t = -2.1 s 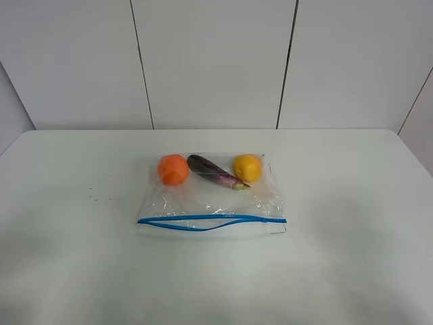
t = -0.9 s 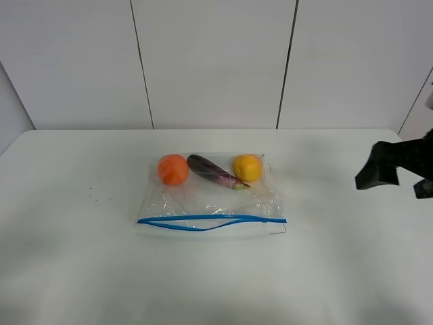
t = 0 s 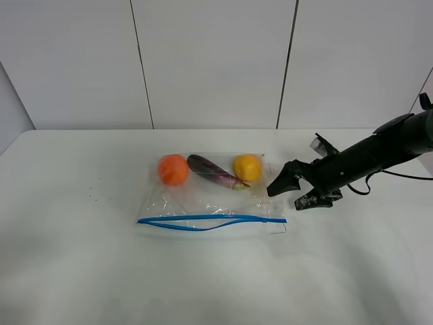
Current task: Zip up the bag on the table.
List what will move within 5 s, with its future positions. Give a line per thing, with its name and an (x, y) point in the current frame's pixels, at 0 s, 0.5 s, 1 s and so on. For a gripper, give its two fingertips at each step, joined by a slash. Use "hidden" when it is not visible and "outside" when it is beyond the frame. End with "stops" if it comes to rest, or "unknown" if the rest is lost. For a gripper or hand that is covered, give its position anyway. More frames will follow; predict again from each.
clear bag with blue zipper: (212, 194) (210, 192) (208, 191) (204, 186) (191, 168) (188, 162) stops
orange fruit: (173, 169) (173, 168) (173, 167) (173, 164) (173, 153) stops
purple eggplant: (214, 173) (214, 172) (214, 172) (213, 171) (209, 165) stops
right gripper: (269, 194)/(296, 207) (266, 198)/(285, 209) (264, 201)/(275, 210) (258, 200)/(261, 207) (237, 179)/(239, 185) (233, 172)/(235, 178) stops

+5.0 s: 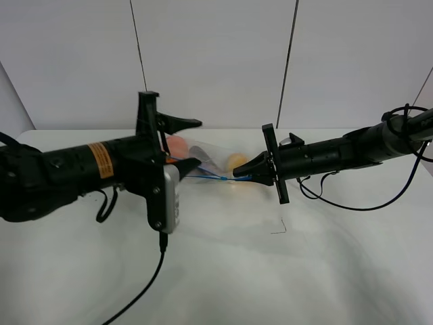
left gripper: (202, 123)/(201, 162) (233, 159)/(234, 195) (241, 160)/(245, 191) (241, 168)/(243, 188) (238, 171)/(240, 186) (234, 169)/(236, 184) (234, 173)/(235, 185) (233, 175)/(235, 184) (233, 177)/(234, 184) (227, 174)/(229, 180) (201, 170)/(202, 176)

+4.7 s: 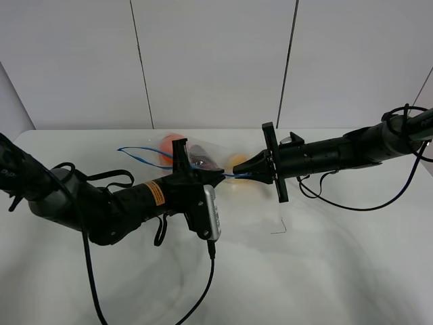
left gripper: (224, 171)/(225, 177) (188, 169)/(189, 175) (155, 165)/(156, 170) (134, 160)/(135, 165) (128, 160)/(129, 165) (126, 162)/(127, 166) (123, 163)/(125, 167) (117, 164)/(123, 172) (103, 166)/(119, 179) (81, 171)/(107, 177) (60, 175)/(95, 174)

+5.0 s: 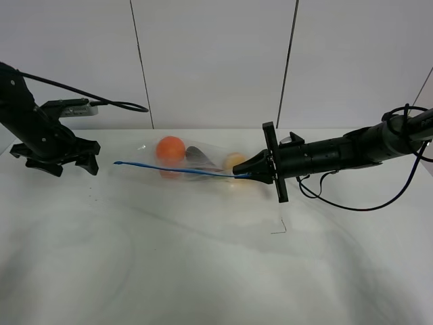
clear bag with blue zipper: (189, 161) (189, 161) (189, 161) (189, 161) (189, 161) (189, 161) (189, 161) (189, 161) (189, 161) (189, 170) (190, 181)
left gripper: (60, 175)/(95, 174) (18, 177)/(64, 174) outside outside outside outside outside outside outside outside outside
right gripper: (233, 171)/(235, 177) (233, 171)/(235, 177) (233, 171)/(235, 177) (233, 171)/(235, 177) (233, 171)/(235, 177) (233, 171)/(235, 177) (233, 171)/(235, 177) (233, 171)/(235, 177) (233, 171)/(235, 177) (231, 167)/(241, 189) (254, 150)/(280, 175)

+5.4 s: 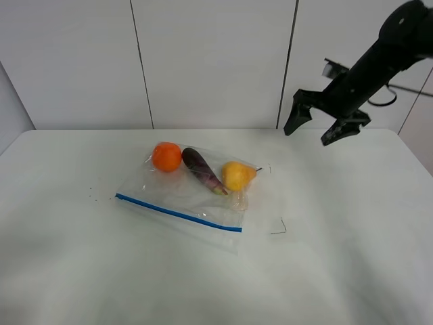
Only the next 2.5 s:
right gripper: (286, 133)/(323, 143) (325, 123)/(370, 121) (337, 138)/(385, 137) (363, 182)/(410, 185) (394, 242)/(432, 252) outside

